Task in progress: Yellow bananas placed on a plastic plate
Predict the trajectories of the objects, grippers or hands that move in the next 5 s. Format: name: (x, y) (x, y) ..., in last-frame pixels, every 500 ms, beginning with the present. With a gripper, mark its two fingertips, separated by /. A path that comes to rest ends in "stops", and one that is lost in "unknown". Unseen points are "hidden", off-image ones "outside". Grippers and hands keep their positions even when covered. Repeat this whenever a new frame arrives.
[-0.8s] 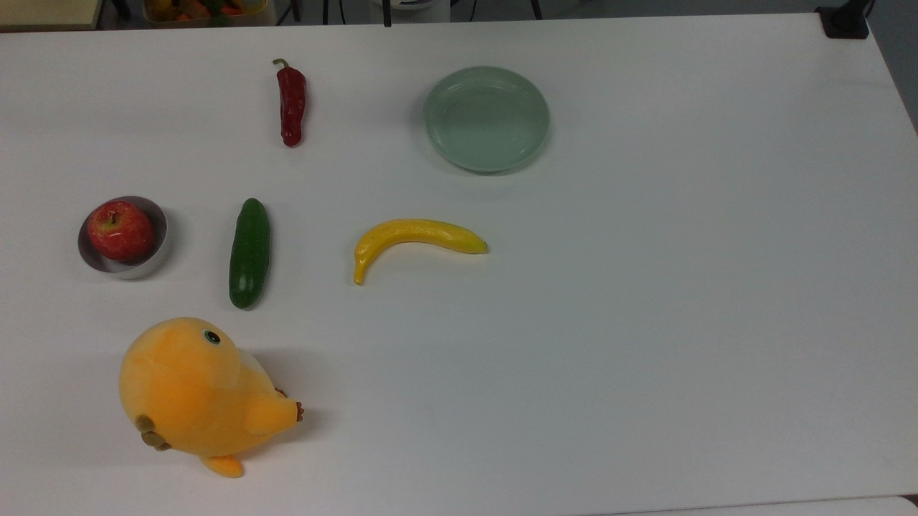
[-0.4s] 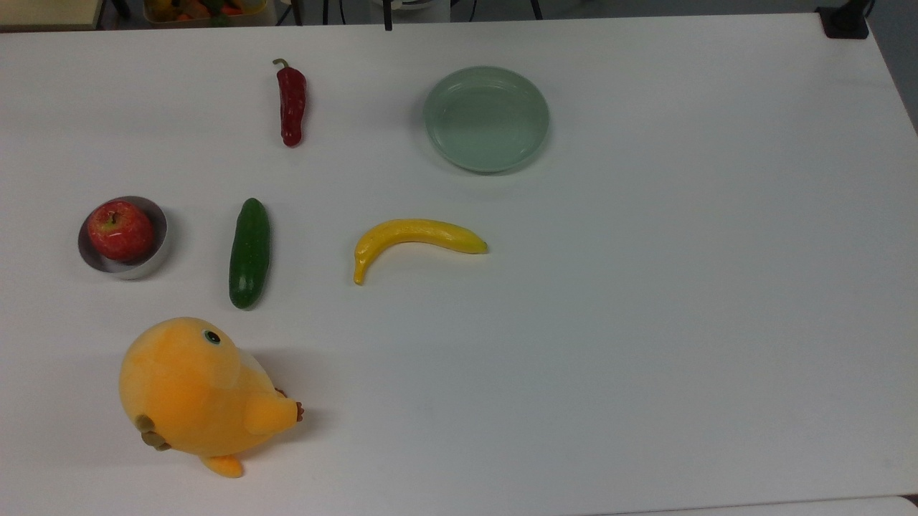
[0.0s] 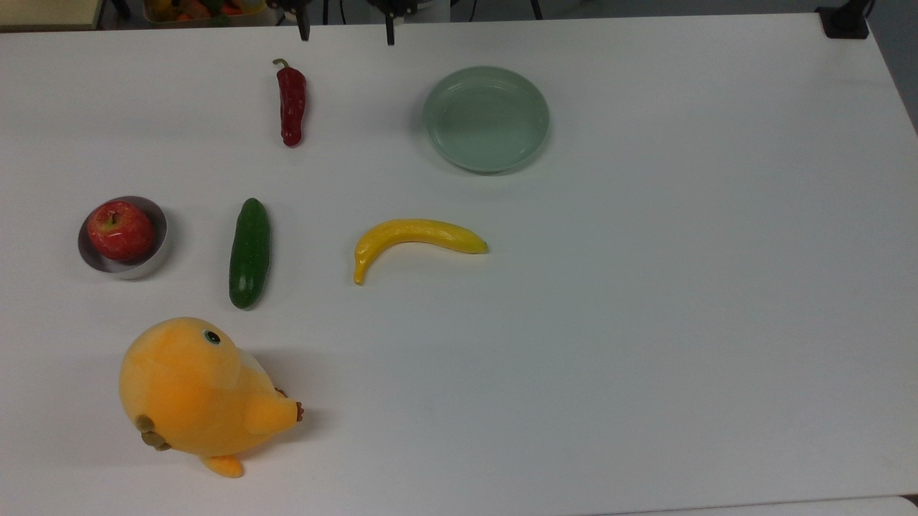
yellow banana: (416, 239) (416, 239) (416, 239) (416, 239) (416, 240) (419, 237) (416, 220) (418, 156) (442, 79) (462, 60) (473, 84)
black two-finger gripper: (304, 40)/(390, 44) (320, 114)/(381, 151) (357, 180)/(389, 229) (383, 201)/(404, 249) (394, 214)/(405, 254) (394, 222)/(401, 249) (386, 212)/(396, 234) (381, 154)/(397, 175) (409, 87)/(433, 98) (436, 76)/(462, 78) (449, 104)/(474, 103)

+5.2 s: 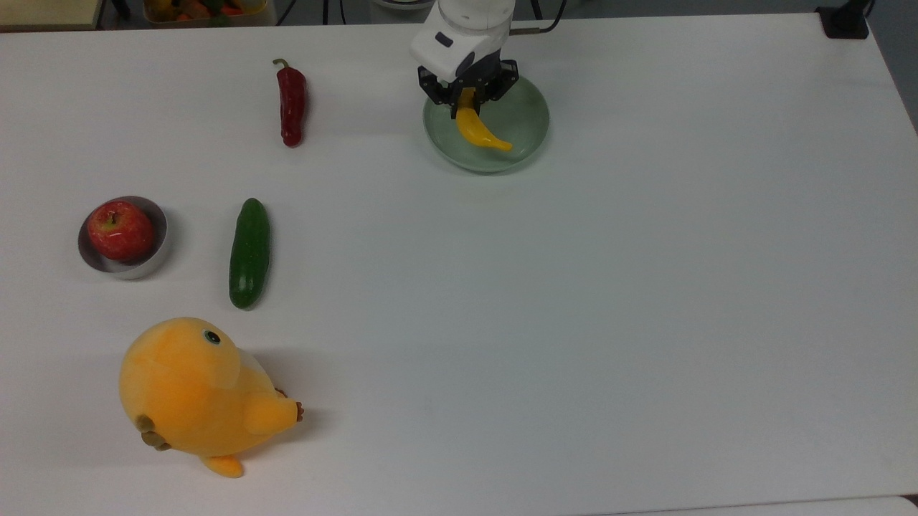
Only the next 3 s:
yellow banana: (476, 96) (476, 111) stops
black two-finger gripper: (453, 118)/(478, 115) (454, 131)/(479, 128) (451, 133)/(480, 130) (435, 128)/(497, 129) (437, 96)/(511, 101) outside outside

